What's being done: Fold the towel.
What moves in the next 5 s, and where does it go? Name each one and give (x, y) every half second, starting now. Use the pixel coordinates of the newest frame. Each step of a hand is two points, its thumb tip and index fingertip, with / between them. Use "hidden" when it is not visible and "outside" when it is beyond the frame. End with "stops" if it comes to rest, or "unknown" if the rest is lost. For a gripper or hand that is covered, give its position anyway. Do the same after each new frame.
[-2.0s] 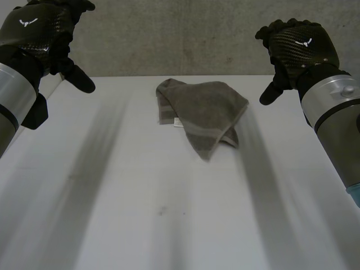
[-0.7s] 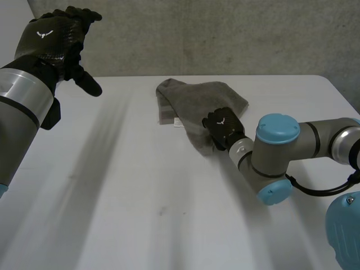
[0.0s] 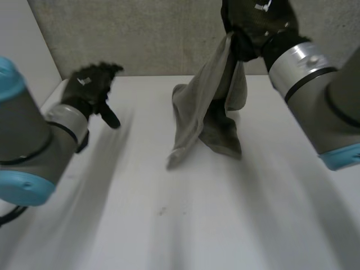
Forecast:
gray towel: (209, 107) (219, 125) (220, 122) (211, 122) (188, 150) (186, 155) (183, 160) (181, 164) (182, 164) (186, 161) (187, 158)
left robot hand: (117, 125)/(122, 69) (168, 188)/(171, 139) (169, 155)/(174, 114) (153, 128)/(156, 109) (136, 143)/(145, 115) (133, 155)/(146, 128) (130, 168)/(147, 141) (130, 177)/(149, 151) (141, 173)/(160, 151) (145, 142)/(158, 123) (138, 134)/(150, 116)
right robot hand: (238, 52)/(228, 29) (250, 46)/(240, 14) (272, 30)/(271, 4) (282, 46)/(282, 23) (270, 106)/(263, 89) (264, 137)/(254, 108) (257, 169)/(245, 127) (252, 194)/(237, 143) (252, 195)/(237, 144) (246, 193)/(232, 142) (197, 203)/(187, 158)

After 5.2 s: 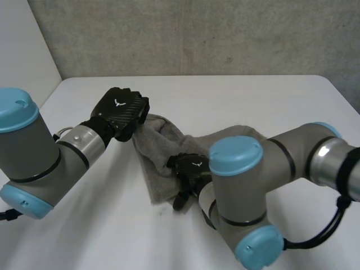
gray towel: (187, 157) (201, 152) (214, 152) (217, 166) (218, 167) (220, 168) (220, 166) (218, 162) (215, 157) (213, 152) (215, 150)
left robot hand: (135, 130)/(146, 114) (131, 138)/(141, 123) (132, 151)/(143, 134) (150, 176)/(166, 144) (149, 182)/(164, 143) (142, 184)/(157, 145) (145, 184)/(159, 144) (153, 185)/(167, 142) (171, 189)/(180, 146) (198, 191)/(198, 153) (201, 178)/(200, 156)
right robot hand: (178, 207)/(169, 164) (229, 153)/(216, 124) (269, 118)/(253, 100) (271, 141)/(257, 114) (287, 156)/(281, 112) (298, 184)/(303, 148) (280, 180)/(287, 154) (260, 154)/(261, 126) (241, 125)/(232, 99) (223, 102)/(206, 69) (237, 109)/(222, 75)

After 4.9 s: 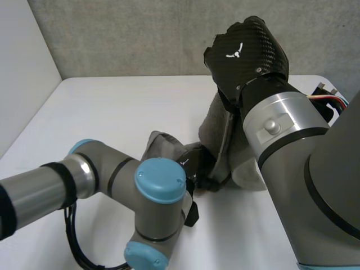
gray towel: (214, 151) (220, 146) (201, 180) (183, 28) (168, 128) (173, 135) (178, 142) (180, 145) (180, 144) (180, 140) (181, 122)
left robot hand: (216, 186)/(213, 162) (142, 147)/(146, 131) (122, 174)/(131, 158) outside (116, 153)/(124, 137) (104, 165)/(115, 143) (91, 176)/(106, 150) (87, 183)/(104, 155) (88, 176)/(102, 152) (80, 161)/(92, 141) (70, 138)/(81, 118)
right robot hand: (228, 107)/(213, 70) (272, 117)/(260, 92) (251, 194)/(228, 169) outside (242, 154)/(226, 128) (263, 157)/(251, 135) (285, 160)/(276, 141) (292, 163)/(284, 145) (292, 165)/(283, 147) (295, 162)/(287, 144) (302, 142)/(293, 123)

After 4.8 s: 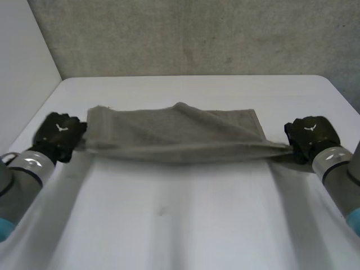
gray towel: (180, 136) (182, 100) (184, 64) (186, 67) (187, 140) (190, 155) (192, 158) (192, 156) (192, 156) (215, 160) (238, 164)
left robot hand: (72, 152)/(84, 132) (68, 116)/(76, 97) (63, 80)/(68, 62) (72, 86)/(76, 69) (82, 158)/(89, 141) (80, 159)/(90, 142) (85, 155)/(99, 127) (83, 146)/(101, 103) (84, 153)/(100, 103) (85, 160)/(101, 109) (85, 161)/(101, 110)
right robot hand: (299, 159)/(290, 141) (306, 117)/(298, 96) (313, 75)/(306, 52) (306, 75)/(297, 48) (293, 160)/(280, 139) (298, 153)/(286, 134) (289, 140)/(279, 119) (296, 151)/(283, 115) (307, 174)/(293, 140) (341, 169)/(328, 144) (296, 126)/(285, 97)

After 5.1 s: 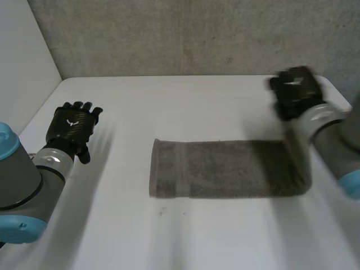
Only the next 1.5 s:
gray towel: (242, 165) (213, 168) stops
left robot hand: (85, 161)/(101, 110) (90, 163)/(106, 112) (102, 167)/(122, 115) (114, 167)/(135, 114)
right robot hand: (283, 115)/(272, 86) (203, 183)/(182, 149) (259, 176)/(242, 136) (282, 175)/(269, 146)

